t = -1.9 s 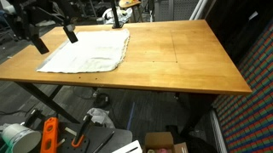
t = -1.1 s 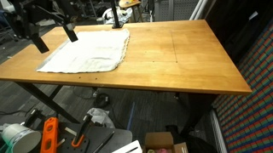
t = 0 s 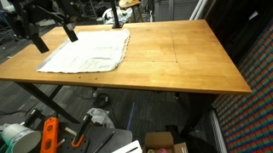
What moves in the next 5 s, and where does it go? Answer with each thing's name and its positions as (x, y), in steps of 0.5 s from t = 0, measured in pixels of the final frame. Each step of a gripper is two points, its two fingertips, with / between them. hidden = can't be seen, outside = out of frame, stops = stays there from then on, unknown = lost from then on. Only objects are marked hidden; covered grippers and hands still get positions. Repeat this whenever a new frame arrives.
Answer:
gripper: (76, 40)/(49, 51) (77, 44)/(50, 54) (86, 45)/(63, 45) (110, 49)/(92, 49) (125, 58)/(108, 58) (129, 63)/(112, 62) (128, 62)/(110, 61) (124, 62)/(106, 60) (119, 64)/(108, 63) (112, 63)/(110, 63) (109, 62)/(108, 62)

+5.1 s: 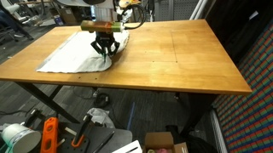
white cloth towel: (88, 52) (86, 51) (83, 50) (81, 50) (79, 49) (77, 49) (76, 50) (76, 50) (75, 50) (74, 50) (73, 51)
gripper: (108, 62)/(107, 62) (103, 58)/(102, 58) (103, 49)/(102, 49) (98, 46)/(97, 47) (90, 46)/(88, 46) (81, 46)/(80, 47) (74, 47)/(73, 47) (69, 47)/(68, 48) (64, 49)/(63, 49) (59, 52)/(58, 52) (55, 55)/(54, 56)

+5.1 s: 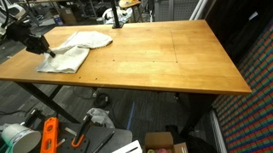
gripper: (54, 56)/(53, 56) (50, 58)/(50, 58) (47, 57)/(47, 57) (45, 56)/(44, 57) (45, 56)/(40, 59) (43, 43)/(27, 51) (75, 24)/(58, 28) (102, 29)/(87, 29) (113, 39)/(99, 37) (116, 44)/(102, 41) (111, 44)/(96, 40)

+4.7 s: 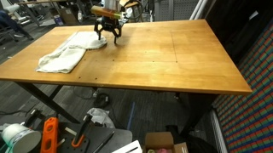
gripper: (115, 43)/(101, 41) (108, 45)/(93, 41) (108, 46)/(94, 42) (104, 48)/(98, 46) (102, 47)/(99, 47) (100, 44)/(98, 44) (98, 43)/(94, 42) (103, 44)/(91, 41) (106, 47)/(91, 43) (103, 49)/(95, 47) (98, 48)/(96, 47)

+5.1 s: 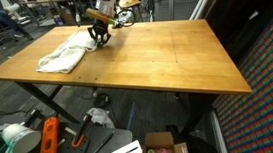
gripper: (98, 48)/(96, 47) (97, 45)/(95, 45) (91, 41)/(90, 40) (84, 36)/(82, 35) (76, 33)/(75, 33) (70, 33)/(68, 33) (66, 31)/(64, 31) (64, 29)/(62, 29) (66, 28)/(65, 27) (68, 26)/(66, 26) (67, 27)/(64, 26)

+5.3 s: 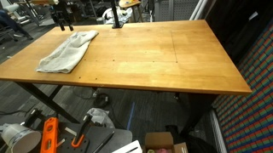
gripper: (72, 31)/(64, 31) (74, 36)/(63, 37) (76, 39)/(70, 40) (74, 40)/(73, 40) (75, 35)/(75, 36) (71, 30)/(71, 30) (67, 29)/(67, 29) (64, 27)/(64, 27) (65, 28)/(65, 28) (68, 26)/(68, 26) (69, 26)/(69, 26)

